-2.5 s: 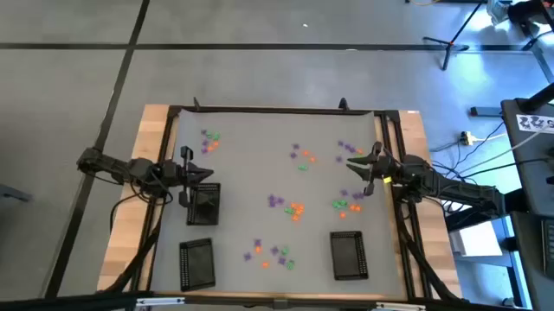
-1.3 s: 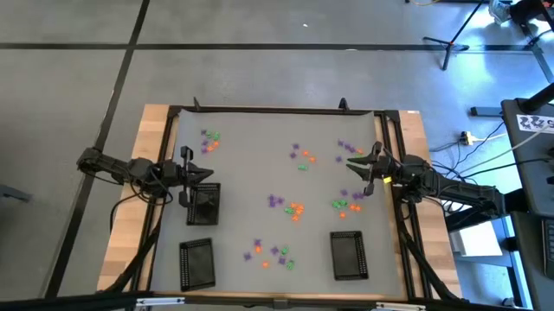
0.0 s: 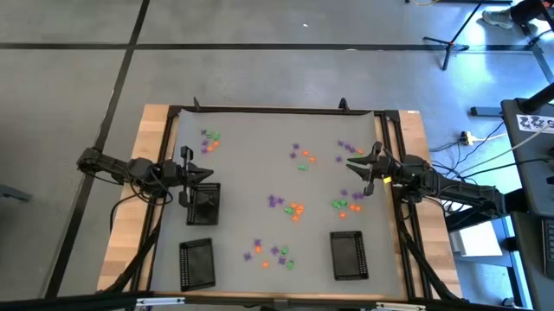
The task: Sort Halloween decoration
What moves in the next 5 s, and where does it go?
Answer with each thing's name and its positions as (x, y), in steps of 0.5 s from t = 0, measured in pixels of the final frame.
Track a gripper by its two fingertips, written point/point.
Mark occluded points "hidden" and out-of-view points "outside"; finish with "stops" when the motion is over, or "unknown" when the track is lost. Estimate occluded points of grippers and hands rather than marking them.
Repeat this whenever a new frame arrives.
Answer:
robot's right gripper: (346, 165)/(347, 160) (346, 165)/(347, 160) (346, 165)/(347, 160) (347, 164)/(348, 159) (354, 149)/(356, 145) (345, 147)/(347, 143) (343, 155)/(346, 152) (349, 151)/(352, 148) (348, 158)/(352, 156) (348, 165)/(352, 162) (346, 169)/(354, 165)

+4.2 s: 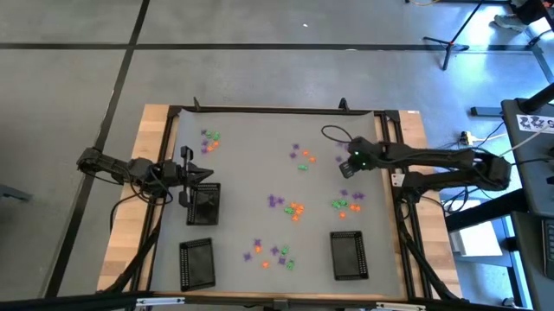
robot's right gripper: (349, 162)/(352, 160) (347, 166)/(353, 162) (347, 168)/(354, 164) (347, 166)/(348, 165) (333, 194)/(334, 193) (348, 233)/(348, 232) (345, 249)/(346, 243) (333, 221)/(335, 212) (328, 188)/(333, 180) (328, 176)/(333, 169) (339, 171)/(345, 165)

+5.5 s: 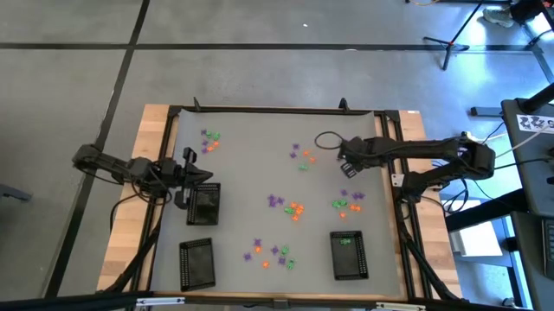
robot's left gripper: (213, 176)/(213, 176) (225, 178)/(225, 178) (241, 180)/(241, 180) (244, 178)/(244, 178) (244, 176)/(244, 176) (244, 175)/(244, 175) (244, 174)/(244, 174) (244, 173)/(244, 173) stops
robot's right gripper: (357, 162)/(364, 157) (353, 159)/(360, 155) (353, 159)/(360, 156) (355, 162)/(361, 159) (356, 162)/(357, 161) (342, 205)/(342, 203) (350, 245)/(350, 240) (347, 241)/(348, 230) (352, 230)/(354, 220) (346, 232)/(347, 221) (320, 188)/(325, 178)

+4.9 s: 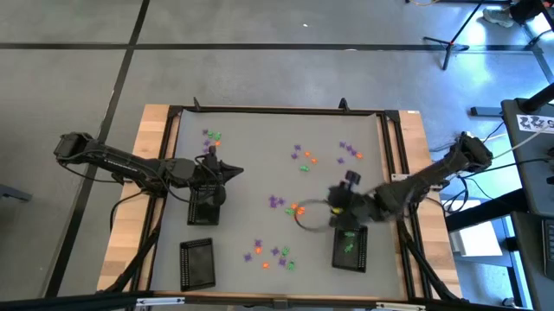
orange pumpkin decoration: (314, 161) hidden hidden hidden hidden (273, 189) (273, 189) (272, 191) (270, 191) (268, 189) (254, 182)
robot's left gripper: (244, 170)/(244, 170) (243, 168)/(243, 168) (243, 168)/(243, 168) (243, 168)/(243, 168) (244, 170)/(244, 170) (251, 185)/(251, 185) (259, 190)/(258, 192) (269, 185)/(268, 194) (271, 190)/(270, 197) (271, 193)/(271, 193) (252, 180)/(252, 180)
robot's right gripper: (324, 199)/(328, 189) (317, 162)/(322, 154) (312, 166)/(317, 159) (315, 162)/(316, 161) (291, 178)/(292, 178) (274, 193)/(274, 193) (274, 192)/(274, 192) (273, 194)/(273, 194) (273, 194)/(273, 194) (273, 192)/(272, 191) (277, 194)/(278, 184)

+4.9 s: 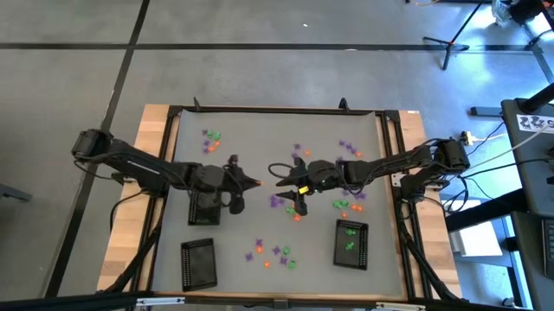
orange pumpkin decoration: (261, 182) (226, 182) hidden hidden (210, 205) stops
orange pumpkin decoration: (306, 153) (306, 153) (306, 153) (306, 153) (306, 153) hidden hidden hidden hidden hidden (284, 162)
robot's left gripper: (260, 183)/(260, 183) (227, 184)/(227, 184) (209, 191)/(209, 191) (198, 188)/(199, 189) (200, 186)/(202, 193) (231, 182)/(231, 190) (232, 178)/(232, 186) (231, 177)/(232, 185) (232, 176)/(232, 185) (232, 177)/(232, 185) (235, 172)/(237, 181)
robot's right gripper: (276, 195)/(276, 186) (278, 193)/(279, 183) (278, 193)/(279, 183) (278, 191)/(279, 182) (279, 190)/(281, 180) (293, 171)/(297, 163) (303, 147)/(309, 141) (306, 153)/(312, 147) (306, 154)/(309, 150) (305, 151)/(305, 150) (283, 163)/(283, 163)

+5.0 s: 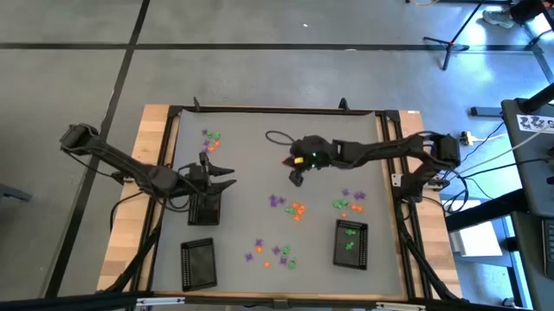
orange pumpkin decoration: (284, 162) (269, 175) (269, 175) (269, 175) (268, 174) (258, 169) hidden hidden hidden (205, 204) (205, 204)
robot's left gripper: (235, 172)/(237, 181) (250, 167)/(253, 182) (266, 171)/(270, 186) (268, 170)/(271, 179) (269, 174)/(269, 175) (259, 169)/(259, 169) (210, 176)/(210, 176) (193, 182)/(193, 185) (199, 165)/(201, 176) (208, 148)/(211, 156) (209, 133)/(214, 138)
robot's right gripper: (283, 163)/(283, 163) (269, 176)/(269, 176) (268, 174)/(268, 174) (270, 176)/(270, 176) (270, 176)/(270, 176) (276, 181)/(277, 175) (282, 181)/(284, 175) (282, 181)/(283, 175) (282, 181)/(283, 175) (283, 181)/(284, 175) (283, 176)/(284, 170)

